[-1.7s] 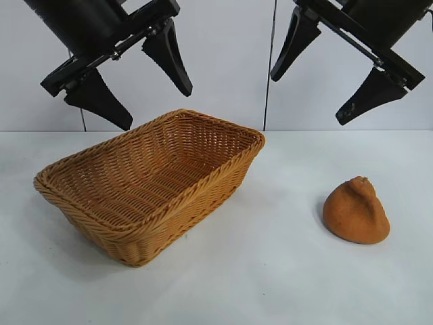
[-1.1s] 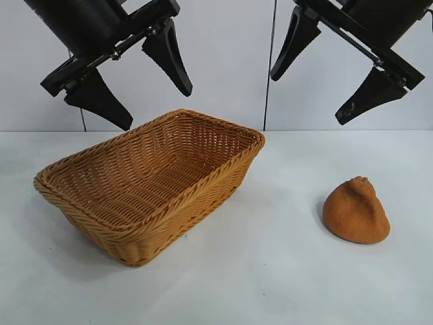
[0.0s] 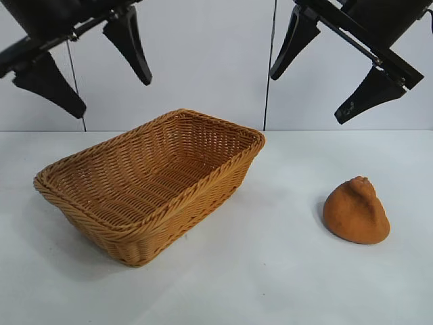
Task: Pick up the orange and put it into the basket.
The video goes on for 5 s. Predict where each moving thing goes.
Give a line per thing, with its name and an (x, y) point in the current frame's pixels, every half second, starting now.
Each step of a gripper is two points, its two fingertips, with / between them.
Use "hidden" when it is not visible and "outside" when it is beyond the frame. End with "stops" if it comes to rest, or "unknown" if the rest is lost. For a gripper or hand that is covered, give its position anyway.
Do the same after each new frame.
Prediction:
brown wicker basket: (150, 184) (150, 184) (153, 183) (167, 177) (181, 171) (200, 185) (203, 199) (203, 202) stops
left gripper: (82, 116)/(148, 84) (60, 178)/(125, 137) (45, 220)/(107, 176) (57, 198)/(101, 173) (69, 176)/(95, 170) (88, 188)/(108, 186) (83, 209)/(119, 199) (56, 183)/(117, 166) (20, 127)/(62, 115) (0, 116)/(12, 106) outside

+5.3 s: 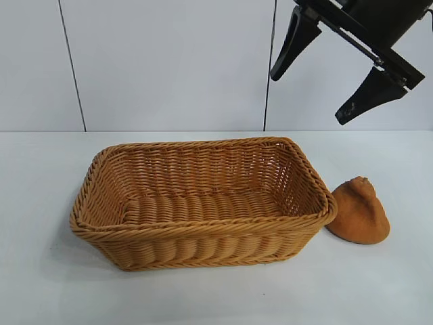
plush orange fruit: (356, 212) (356, 212) (356, 212) (356, 212) (360, 208) (367, 166) (342, 94) (278, 113) (252, 161) (229, 203) (229, 203)
right gripper: (273, 80)/(340, 123) (320, 69)/(392, 87) (360, 72)/(427, 88) (357, 152)/(431, 170) (352, 196)/(398, 204) (362, 172)/(380, 164) (336, 103)/(354, 94) (266, 117)/(291, 109) (228, 152)/(273, 146) (199, 176)/(263, 172) (247, 118)/(310, 109)

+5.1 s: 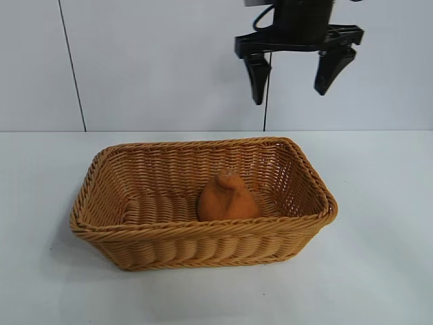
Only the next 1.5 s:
right gripper: (258, 104)/(321, 94) (352, 103)/(400, 98) (411, 114)/(432, 112) outside

